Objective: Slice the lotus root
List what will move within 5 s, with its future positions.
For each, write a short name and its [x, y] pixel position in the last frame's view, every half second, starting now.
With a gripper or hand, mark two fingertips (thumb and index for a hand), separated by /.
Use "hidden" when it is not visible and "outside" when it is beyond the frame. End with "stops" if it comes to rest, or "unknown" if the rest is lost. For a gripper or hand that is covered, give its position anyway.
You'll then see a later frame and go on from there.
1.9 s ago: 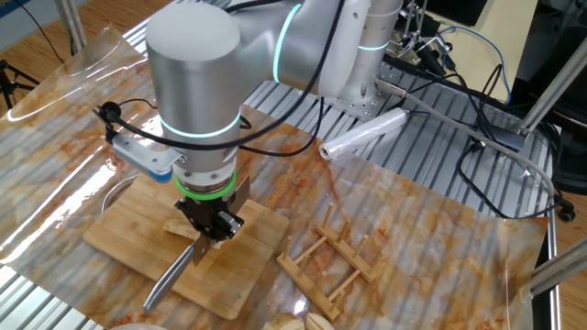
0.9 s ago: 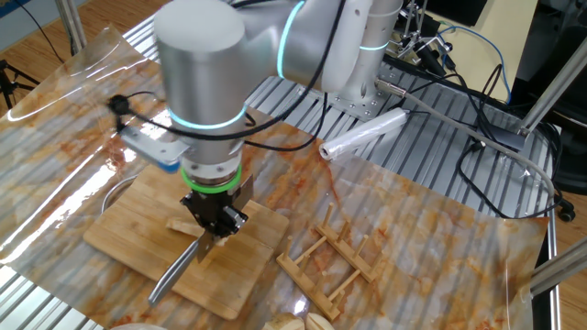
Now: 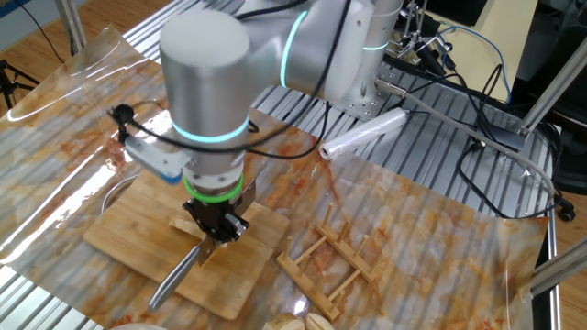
steel cleaver: [205, 244] [206, 240] [206, 239] [207, 239] [207, 239] [206, 238] [200, 238] [187, 243] [173, 248] [168, 247] [168, 244]
human hand: outside outside outside outside outside outside outside outside [178, 309]/[202, 270] [173, 298]/[192, 259] [169, 297]/[191, 256]
gripper: [217, 242]/[217, 242] [217, 237]/[216, 237] [216, 238]/[216, 238] [219, 238]/[218, 238] [218, 236]/[218, 236] [218, 235]/[217, 234] [216, 233]/[215, 233] [202, 245]/[202, 244] [188, 252]/[187, 251] [179, 255]/[178, 254] [178, 251]/[178, 251]

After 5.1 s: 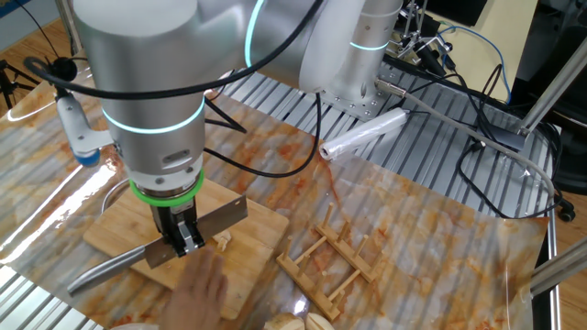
steel cleaver: [168, 244] [173, 242] [178, 240] [192, 239] [206, 231] [208, 225] [207, 223] [208, 221] [211, 224] [210, 227] [210, 221]
gripper: [180, 248]/[180, 248] [182, 249]/[182, 248] [196, 244]/[195, 243] [209, 236]/[208, 236] [222, 221]/[222, 221] [218, 220]/[217, 220] [218, 218]/[218, 217] [220, 224]/[220, 224] [222, 224]/[221, 224] [222, 222]/[221, 222] [220, 219]/[219, 219]

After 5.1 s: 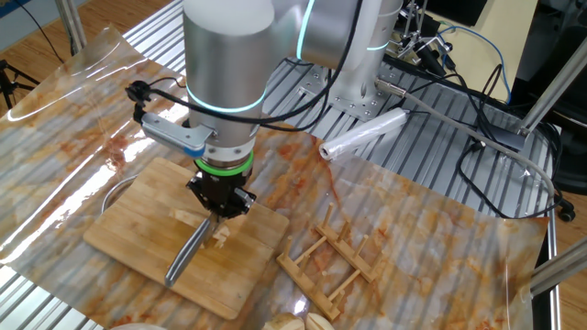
steel cleaver: [210, 220] [207, 219] [208, 220] [209, 227] [209, 227] [209, 226] [206, 225] [209, 238] [208, 233] [205, 224] [202, 217]
gripper: [220, 219]/[219, 219] [218, 218]/[217, 218] [219, 222]/[219, 222] [220, 227]/[219, 227] [219, 226]/[219, 226] [218, 223]/[218, 223] [218, 219]/[218, 219] [219, 235]/[218, 234] [219, 232]/[219, 232] [218, 219]/[218, 218] [213, 210]/[213, 210]

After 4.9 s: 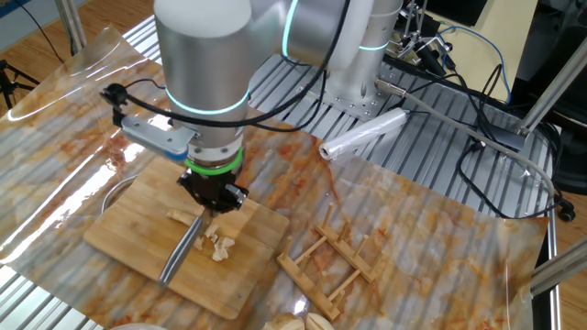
gripper: [213, 210]/[213, 210] [211, 209]/[210, 208] [214, 221]/[213, 221] [215, 223]/[215, 223] [215, 219]/[214, 218] [211, 211]/[211, 210] [206, 206]/[205, 206] [206, 216]/[206, 216] [210, 222]/[210, 222] [212, 223]/[211, 223] [210, 209]/[210, 209]

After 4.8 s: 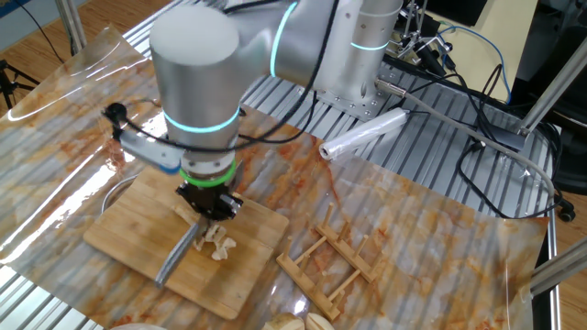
steel cleaver: [199, 225] [200, 208] [196, 209] [191, 212] [189, 221] [193, 220] [193, 221] [193, 222] [192, 216] [188, 211] [186, 211]
gripper: [210, 216]/[210, 215] [210, 206]/[209, 206] [205, 207]/[204, 207] [201, 207]/[201, 207] [201, 217]/[201, 217] [201, 222]/[201, 222] [204, 222]/[203, 222] [206, 220]/[205, 220] [204, 213]/[204, 212] [197, 209]/[196, 209] [196, 209]/[195, 209]

